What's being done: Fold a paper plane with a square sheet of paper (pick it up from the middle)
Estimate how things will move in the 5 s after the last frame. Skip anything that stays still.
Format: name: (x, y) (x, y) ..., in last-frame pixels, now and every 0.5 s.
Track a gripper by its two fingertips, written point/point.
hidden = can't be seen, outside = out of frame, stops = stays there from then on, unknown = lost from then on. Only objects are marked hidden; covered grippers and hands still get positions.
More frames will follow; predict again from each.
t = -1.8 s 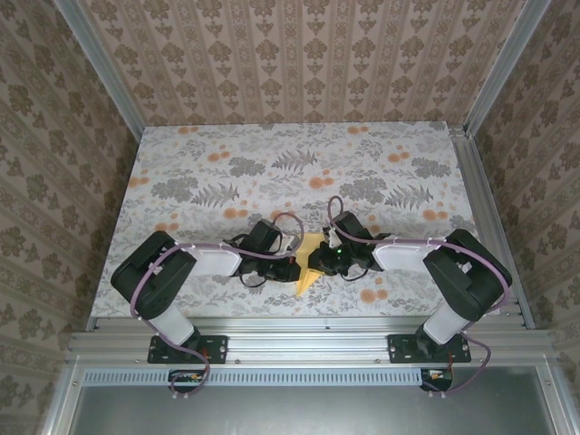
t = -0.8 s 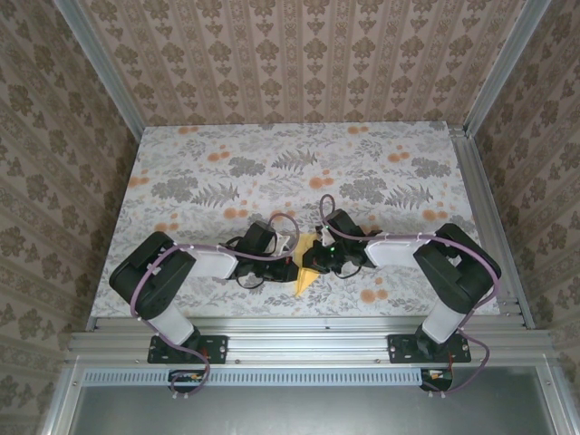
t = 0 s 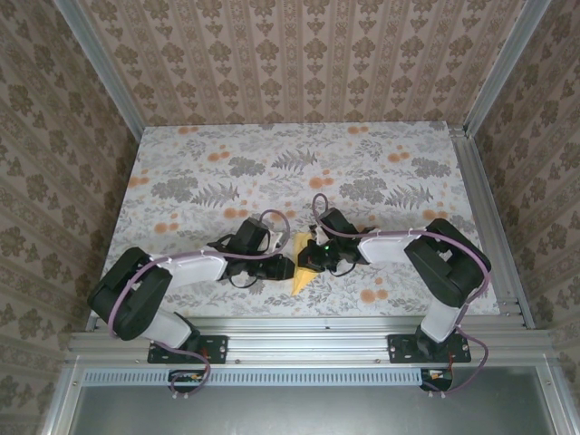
robot's right gripper: (297, 266)/(299, 267) (296, 269)/(298, 270) (293, 267)/(297, 269) (297, 261)/(302, 264) (300, 256)/(303, 258) (302, 253)/(305, 254) (306, 253)/(309, 254) (304, 248)/(306, 249) (304, 242)/(306, 243) (310, 225)/(312, 226) (327, 221)/(329, 223)

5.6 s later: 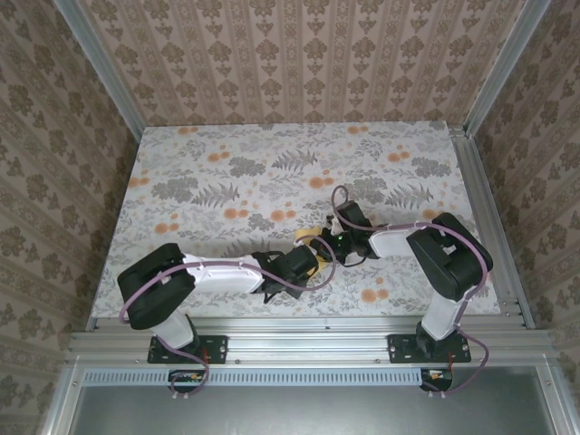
robot's left gripper: (295, 279)/(297, 280) (290, 284)/(297, 288) (303, 271)/(307, 272) (303, 284)/(306, 285) (305, 285)/(307, 286) (307, 289)/(309, 290) (308, 294)/(310, 295) (309, 297)/(311, 298) (307, 273)/(310, 274) (302, 278)/(304, 278) (306, 280)/(307, 280)

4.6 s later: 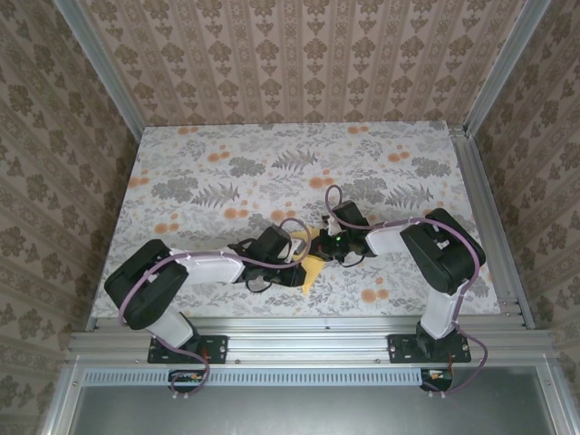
robot's left gripper: (302, 279)/(304, 279) (306, 280)/(307, 280) (306, 280)/(307, 280) (307, 280)/(308, 281) (309, 279)/(310, 280) (309, 273)/(309, 273) (309, 276)/(310, 276) (307, 277)/(308, 277) (306, 277)/(307, 277) (296, 269)/(301, 270) (289, 251)/(294, 251)
robot's right gripper: (308, 254)/(308, 254) (314, 254)/(315, 255) (312, 266)/(313, 267) (309, 267)/(310, 267) (309, 263)/(310, 263) (306, 254)/(307, 255) (322, 245)/(323, 246) (318, 276)/(319, 277) (310, 286)/(311, 286) stops

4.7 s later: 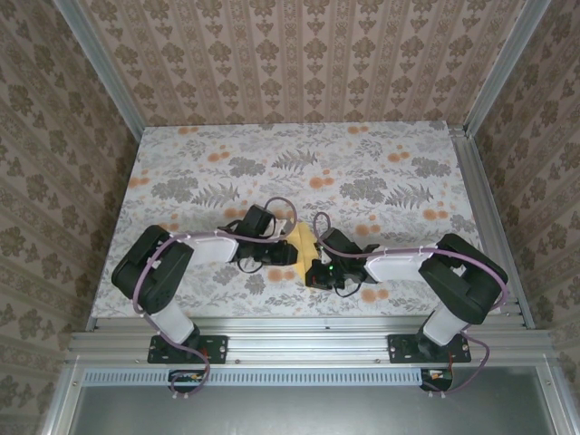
yellow folded paper: (302, 248) (301, 249) (300, 249) (300, 249) (299, 249) (298, 248) (304, 245) (331, 239) (342, 233) (324, 219) (320, 213)
robot's left gripper: (292, 260)/(297, 260) (288, 251)/(292, 251) (290, 252)/(291, 252) (289, 253)/(290, 253) (283, 248)/(287, 248) (270, 256)/(279, 256) (255, 253)/(271, 253) (249, 252)/(268, 251) (255, 253)/(274, 249) (275, 248)/(293, 242) (301, 242)/(312, 236)
robot's right gripper: (307, 285)/(308, 285) (304, 284)/(308, 284) (302, 257)/(309, 259) (295, 250)/(303, 251) (292, 252)/(301, 254) (289, 253)/(295, 255) (296, 254)/(297, 254) (335, 235)/(336, 235) (336, 236)/(337, 236) (320, 220)/(321, 220) (315, 213)/(315, 213)

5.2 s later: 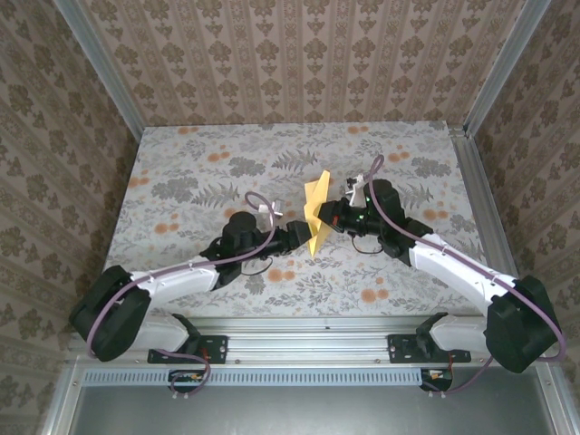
yellow folded paper: (318, 211) (320, 214) (321, 216) (284, 210) (269, 232) (295, 247) (302, 248) stops
robot's left gripper: (308, 237)/(316, 231) (314, 232)/(317, 229) (314, 233)/(315, 233) (269, 226)/(270, 226) (257, 239)/(259, 240) (293, 258)/(298, 262) (292, 261)/(312, 272) (251, 253)/(273, 252) (241, 249)/(262, 242) (243, 251)/(263, 244) (250, 252)/(270, 246)
robot's right gripper: (315, 213)/(315, 213) (316, 215)/(317, 215) (315, 213)/(320, 217) (336, 215)/(346, 221) (347, 215)/(358, 222) (358, 212)/(370, 220) (358, 218)/(370, 225) (319, 249)/(327, 251) (290, 259)/(295, 259) (299, 262)/(302, 263) (306, 266)/(307, 266)

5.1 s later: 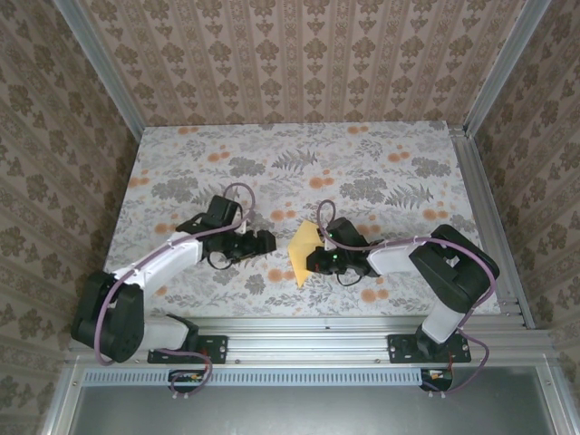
robot's left gripper: (255, 254)/(274, 248) (273, 254)/(286, 248) (285, 257)/(294, 251) (291, 250)/(298, 246) (293, 249)/(294, 249) (293, 251)/(294, 251) (295, 250)/(297, 250) (296, 250)/(301, 249) (294, 254)/(297, 254) (296, 261)/(296, 261) (303, 258)/(303, 258)

